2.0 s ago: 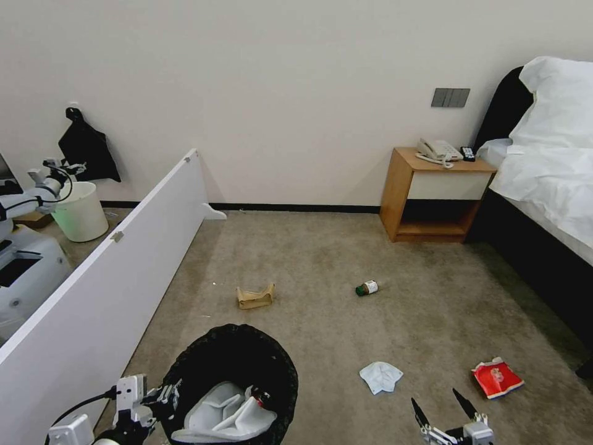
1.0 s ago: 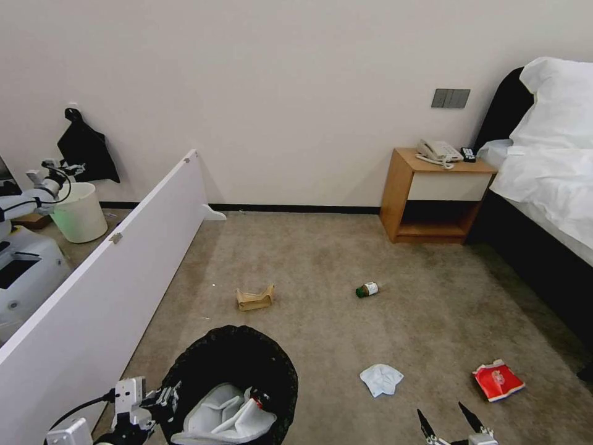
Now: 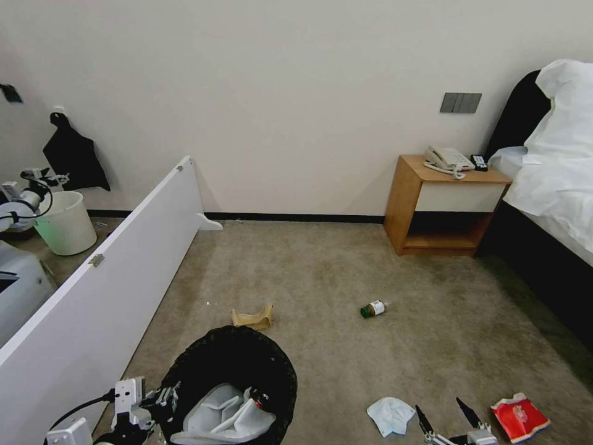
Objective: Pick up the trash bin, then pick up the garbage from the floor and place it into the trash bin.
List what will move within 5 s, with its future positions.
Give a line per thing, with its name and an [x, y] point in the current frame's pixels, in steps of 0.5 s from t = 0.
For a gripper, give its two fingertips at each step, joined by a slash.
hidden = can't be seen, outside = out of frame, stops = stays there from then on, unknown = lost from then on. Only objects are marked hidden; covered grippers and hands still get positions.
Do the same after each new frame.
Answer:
light blue face mask: [391, 415] [392, 418] [393, 420] [393, 420] [393, 420] [394, 418] [395, 416] [403, 389] [411, 355] [335, 302] [277, 378]
black plastic bag: [9, 94] [39, 128] [67, 152] stops
robot's right gripper: [459, 404]/[419, 411] [444, 407]/[405, 416] [434, 431]/[395, 434] [418, 422]/[383, 423] [410, 418]/[377, 418] [408, 416]/[378, 415] [404, 419]/[391, 418] [405, 418]/[405, 418] [413, 361]/[413, 361] [339, 298]/[339, 298] [280, 366]/[280, 366]

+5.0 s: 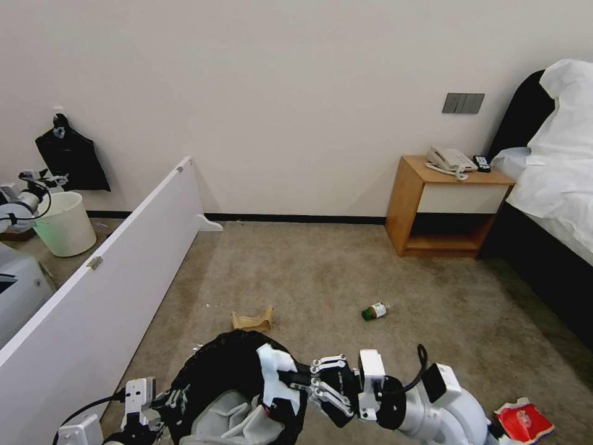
black-lined trash bin: [237, 396] [239, 393] [241, 390] [242, 390] [244, 390] [249, 388] [256, 386] [255, 389] [253, 392] stops
light blue face mask: [277, 378] [260, 378] [249, 374] [261, 380] [268, 387] [270, 386] [276, 384] [275, 388] [273, 391] stops
red wet-wipe packet: [524, 423] [524, 423] [524, 423] [524, 423] [524, 423] [524, 423] [524, 423] [524, 423] [524, 423] [524, 423] [510, 422]
robot's left gripper: [189, 381]/[191, 380] [193, 378]/[195, 377] [195, 373]/[197, 373] [198, 373]/[200, 373] [198, 373]/[200, 372] [201, 373]/[203, 373] [209, 362]/[211, 362] [211, 371]/[213, 371] [206, 372]/[208, 372] stops
robot's right gripper: [280, 366]/[280, 366] [255, 374]/[255, 374] [251, 363]/[248, 384] [259, 347]/[253, 400] [270, 342]/[265, 401] [323, 302]/[310, 345] [466, 308]/[428, 323] [551, 378]/[499, 378] [543, 407]/[494, 404] [536, 414]/[489, 411] [533, 413]/[487, 411]

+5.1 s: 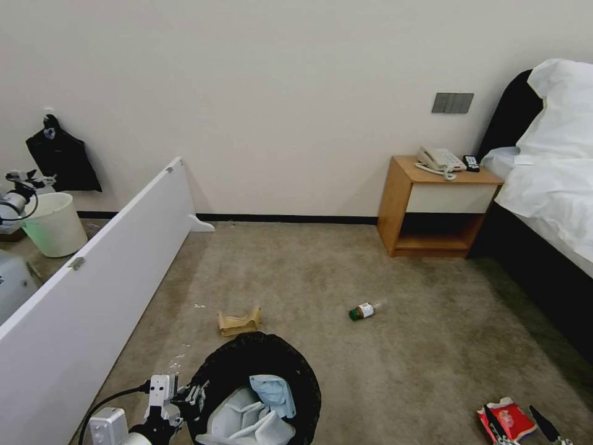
black-lined trash bin: [254, 396] [254, 396] [253, 395] [248, 393] [236, 390] stops
light blue face mask: [274, 395] [273, 395] [273, 395] [269, 392] [258, 389] stops
red wet-wipe packet: [506, 422] [476, 423] [455, 423] [455, 423] [455, 423] [448, 419] [440, 413] [437, 410] [437, 411] [438, 411] [437, 405]
black plastic bag: [59, 156] [44, 155] [31, 156] stops
robot's left gripper: [209, 376]/[211, 376] [209, 376]/[211, 376] [208, 376]/[210, 376] [203, 375]/[205, 375] [190, 372]/[192, 372] stops
robot's right gripper: [533, 413]/[488, 411] [531, 413]/[486, 412] [526, 424]/[482, 424] [510, 436]/[468, 433] [477, 431]/[441, 427] [457, 423]/[423, 422] [446, 409]/[413, 411] [449, 398]/[414, 399] [454, 406]/[418, 404] [445, 403]/[413, 399] [439, 404]/[425, 402]

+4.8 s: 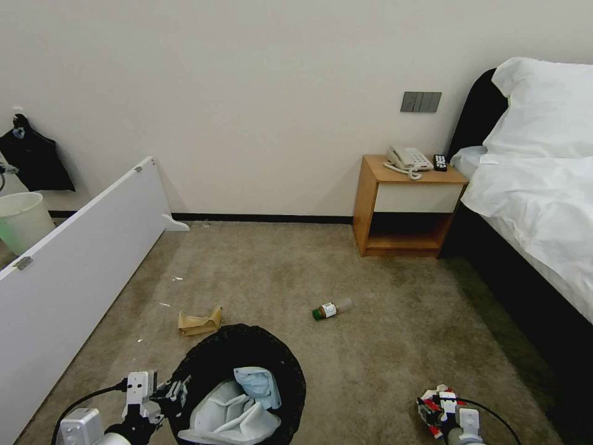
black-lined trash bin: [238, 388] [238, 388] [238, 388] [240, 386] [242, 385] [242, 384] [242, 382] [244, 381] [242, 384] [234, 385] [223, 388]
light blue face mask: [259, 387] [259, 386] [259, 386] [261, 385] [263, 384] [263, 383] [263, 381] [265, 380] [263, 382] [254, 382] [243, 385]
red wet-wipe packet: [439, 411] [435, 396] [442, 391] [387, 370] [331, 349] [274, 347] [234, 362] [239, 375] [254, 404] [244, 403] [234, 406]
black plastic bag: [31, 156] [31, 156] [31, 156] [31, 156] [31, 156] [30, 156] [26, 154] [19, 152] [15, 154] [15, 156] [17, 159]
robot's left gripper: [190, 370]/[192, 370] [191, 369]/[193, 369] [192, 369]/[194, 369] [193, 362]/[195, 362] [199, 364]/[201, 364] [197, 364]/[199, 364] [196, 361]/[198, 361] [201, 363]/[203, 362] [199, 363]/[201, 363] [187, 367]/[189, 366] [176, 372]/[178, 372]
robot's right gripper: [442, 404]/[418, 401] [436, 407]/[433, 406] [444, 406]/[444, 406] [439, 334]/[439, 334] [359, 332]/[359, 333] [302, 365]/[302, 365] [260, 380]/[260, 380] [255, 362]/[255, 385] [272, 353]/[272, 409] [352, 291]/[328, 319] [422, 318]/[387, 332]

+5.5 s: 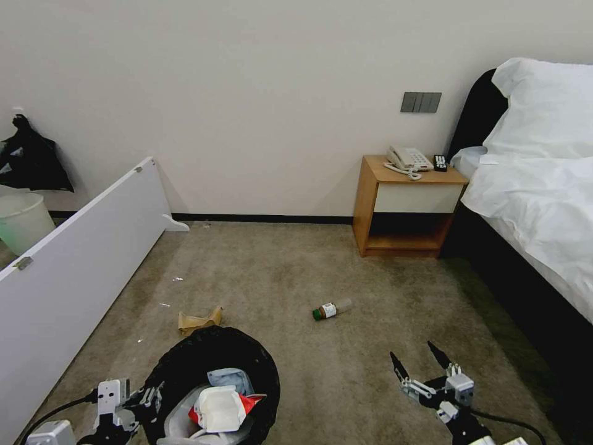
black-lined trash bin: [211, 391] [206, 394] [209, 392] [213, 391] [217, 392] [219, 393] [221, 393] stops
light blue face mask: [232, 388] [226, 389] [229, 387] [233, 386] [236, 387] [238, 388] [240, 389] stops
red wet-wipe packet: [223, 409] [218, 411] [221, 409] [225, 407] [229, 409] [231, 410] [232, 410] [234, 411] stops
robot's left gripper: [164, 377]/[166, 376] [158, 380]/[160, 379] [163, 377]/[165, 376] [165, 376]/[167, 376] [170, 377]/[172, 376] [172, 378]/[174, 377] [174, 378]/[176, 378] stops
robot's right gripper: [429, 349]/[392, 359] [420, 360]/[383, 373] [421, 361]/[385, 372] [421, 361]/[384, 371] [421, 360]/[384, 370] [424, 360]/[386, 370] stops

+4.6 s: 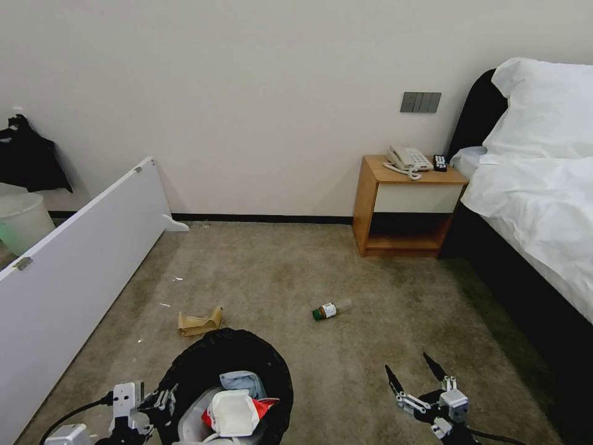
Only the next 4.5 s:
black plastic bag: [9, 159] [13, 172] [16, 184] [37, 193] [62, 197] [69, 200] [72, 204] [74, 207] [72, 211] [66, 217]

